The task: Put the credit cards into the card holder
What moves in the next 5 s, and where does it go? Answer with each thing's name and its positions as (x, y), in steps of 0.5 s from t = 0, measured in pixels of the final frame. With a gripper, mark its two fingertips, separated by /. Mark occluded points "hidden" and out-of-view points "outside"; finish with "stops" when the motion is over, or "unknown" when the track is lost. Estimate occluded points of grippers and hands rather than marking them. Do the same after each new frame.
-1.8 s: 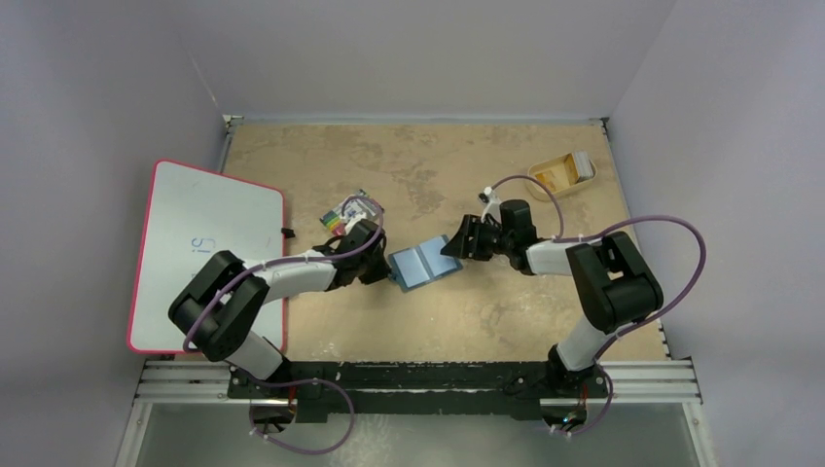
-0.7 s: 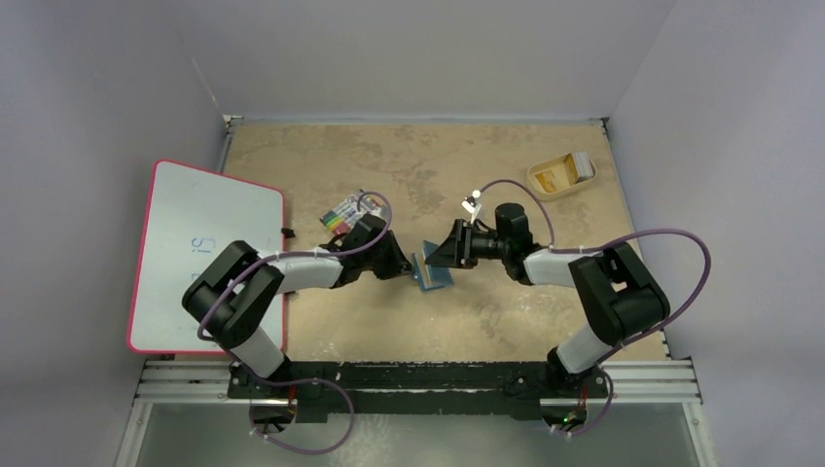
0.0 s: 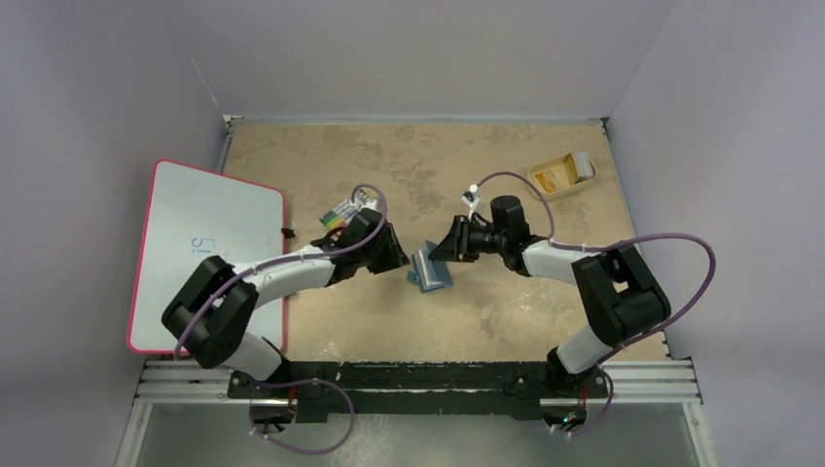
robot's left gripper: (400, 264)/(408, 261) (405, 272)/(415, 271) (405, 273)/(418, 273) (418, 273)/(419, 273) (411, 269)/(425, 273) (421, 256)/(428, 273) (420, 265)/(420, 283) (415, 265)/(415, 283) (418, 275)/(418, 277) (412, 269)/(412, 271) (411, 269)/(412, 270)

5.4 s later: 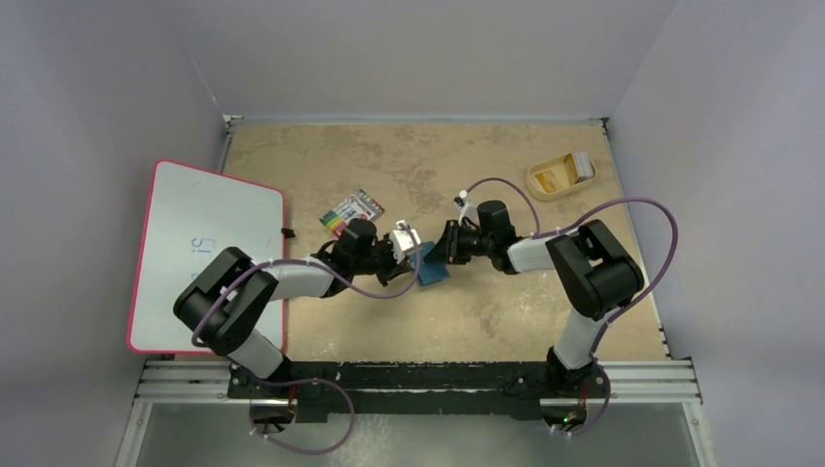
robot's left gripper: (411, 267)/(412, 269) (412, 261)/(413, 262) (419, 249)/(421, 252) (416, 254)/(419, 257) (417, 254)/(419, 257) (418, 254)/(420, 257) (412, 245)/(421, 255) (420, 219)/(427, 221) (413, 241)/(419, 242) stops

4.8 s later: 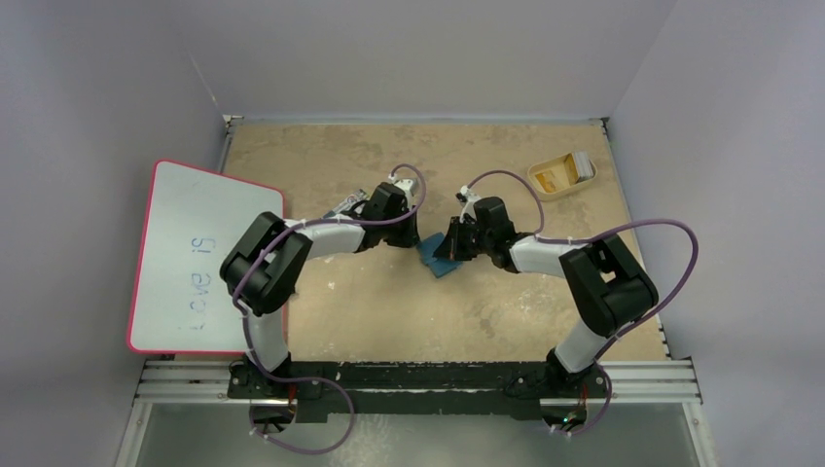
robot's left gripper: (413, 241)/(419, 241) (413, 238)/(422, 238) (412, 244)/(422, 240) (417, 243)/(423, 240) (420, 236)/(421, 235) (423, 235)/(424, 234) (425, 234)/(427, 234) stops

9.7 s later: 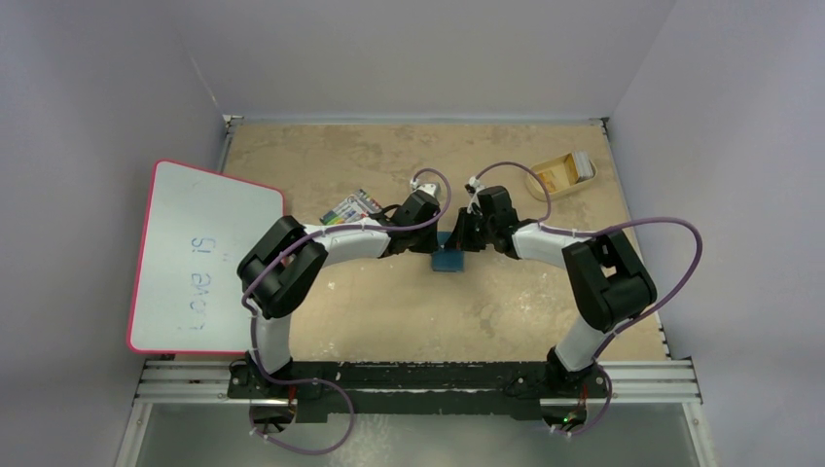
blue card holder: (447, 252) (447, 252) (447, 252) (451, 253) (459, 256) (464, 258) stops
robot's left gripper: (436, 247)/(438, 247) (436, 247)/(439, 247) (438, 247)/(440, 247) (439, 248)/(440, 249) (450, 256)/(452, 256) (451, 257)/(453, 257) (451, 257)/(452, 257) (451, 257)/(452, 257) (450, 257)/(452, 258) (440, 251)/(444, 252) (441, 249)/(449, 248)

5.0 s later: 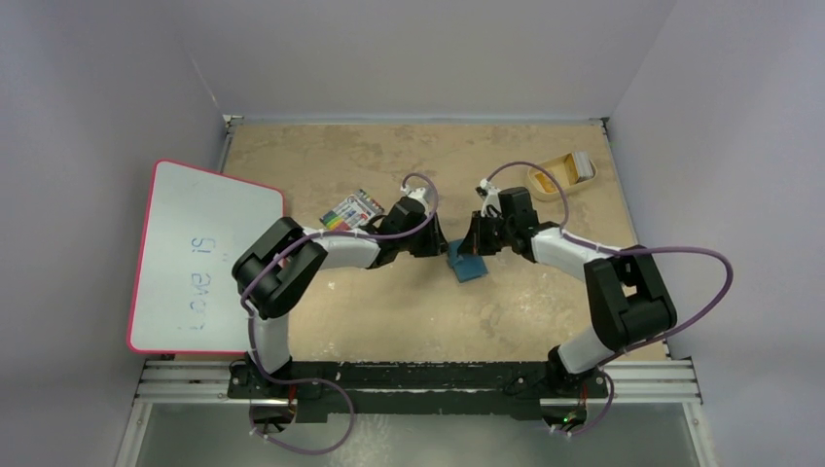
robot's right gripper: (458, 250)/(458, 250) (463, 251)/(463, 251) (464, 253)/(464, 253) (466, 248)/(466, 248) (453, 244)/(453, 244) (441, 246)/(449, 245) (441, 250)/(443, 249) (442, 251)/(442, 251) stops

